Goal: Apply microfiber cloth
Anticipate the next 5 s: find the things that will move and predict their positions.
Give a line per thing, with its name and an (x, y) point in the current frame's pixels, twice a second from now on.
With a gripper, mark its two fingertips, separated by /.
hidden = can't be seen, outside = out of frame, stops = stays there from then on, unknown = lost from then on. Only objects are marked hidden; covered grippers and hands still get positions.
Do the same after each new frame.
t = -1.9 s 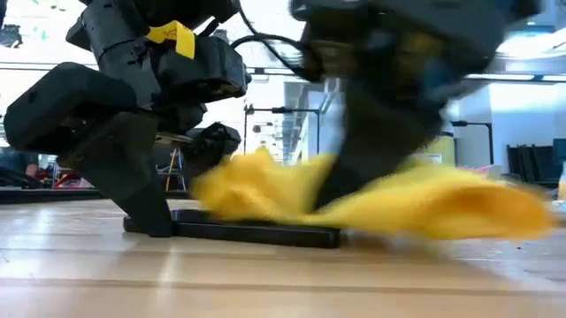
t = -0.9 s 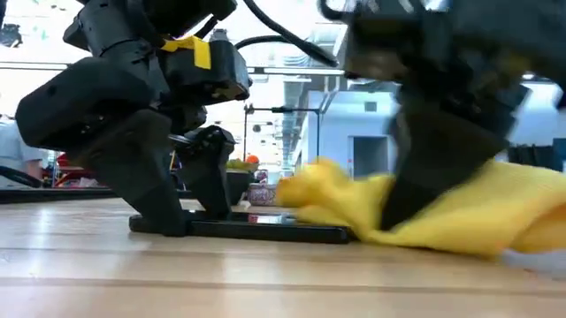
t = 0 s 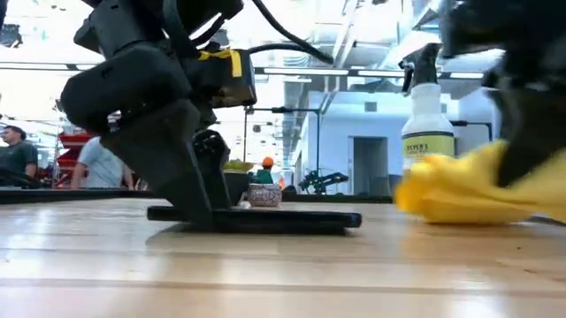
black smartphone: (255, 218) (135, 265) (68, 274) (58, 274) (96, 272) (144, 269) (160, 269) (215, 259) (244, 253) stops
yellow microfiber cloth: (500, 187) (467, 162) (460, 169) (460, 208) (461, 224) (463, 232) (468, 236) (469, 236) stops
left gripper: (205, 229)/(223, 215) (176, 202)/(197, 209) (52, 57)/(120, 96) (4, 135)/(66, 142) (33, 194)/(93, 175) (75, 231)/(138, 193) (84, 245)/(146, 206) (85, 257)/(147, 209) (118, 253)/(157, 208) (169, 236)/(172, 203) (196, 213)/(177, 191)
right gripper: (500, 186)/(504, 179) (461, 141)/(469, 137) (469, 105)/(464, 92) (448, 20)/(416, 70) (355, 55)/(360, 140) (247, 123)/(306, 230) (187, 153)/(278, 265) (175, 142)/(259, 226) (178, 104)/(251, 187) (187, 52)/(251, 154) (218, 10)/(267, 87)

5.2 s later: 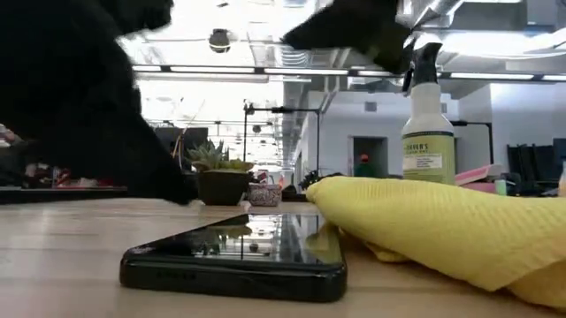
black smartphone: (248, 251) (248, 251) (248, 251) (248, 251) (255, 251) (292, 253) (277, 230) (274, 225) stops
yellow microfiber cloth: (469, 231) (465, 225) (426, 202) (293, 141) (310, 139) (376, 172) (326, 158) (311, 150) (317, 156) (327, 165) (336, 174)
left gripper: (192, 201)/(173, 182) (162, 174)/(168, 163) (160, 175)/(168, 163) (157, 177)/(167, 163) (147, 178)/(162, 162) (149, 175)/(162, 157) stops
right gripper: (243, 0)/(282, 40) (422, 126)/(415, 156) (401, 206)/(409, 195) (292, 139)/(306, 139) (255, 169)/(271, 168) (334, 200)/(343, 193) (314, 173)/(326, 170) (306, 161)/(319, 160) (310, 165)/(323, 164) (316, 172)/(329, 171) (322, 180)/(335, 177)

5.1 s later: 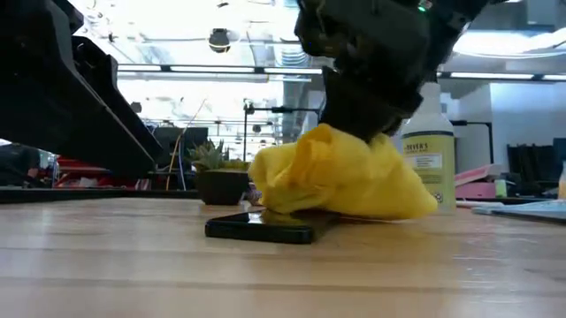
yellow microfiber cloth: (338, 176) (413, 170) (487, 165) (540, 191) (555, 210) stops
left gripper: (149, 175)/(162, 156) (130, 138)/(133, 109) (111, 101)/(104, 61) (107, 46)/(98, 20) (110, 11)/(128, 18) (123, 8)/(167, 44) (171, 48)/(182, 85) (163, 60)/(177, 87) (146, 62)/(165, 86) (139, 89)/(155, 112) (139, 95)/(154, 118)
right gripper: (323, 181)/(336, 178) (413, 154)/(424, 154) (504, 127)/(511, 129) outside outside (541, 4)/(506, 31) (486, 27)/(476, 39) (463, 58)/(455, 67) (455, 70)/(449, 79) stops

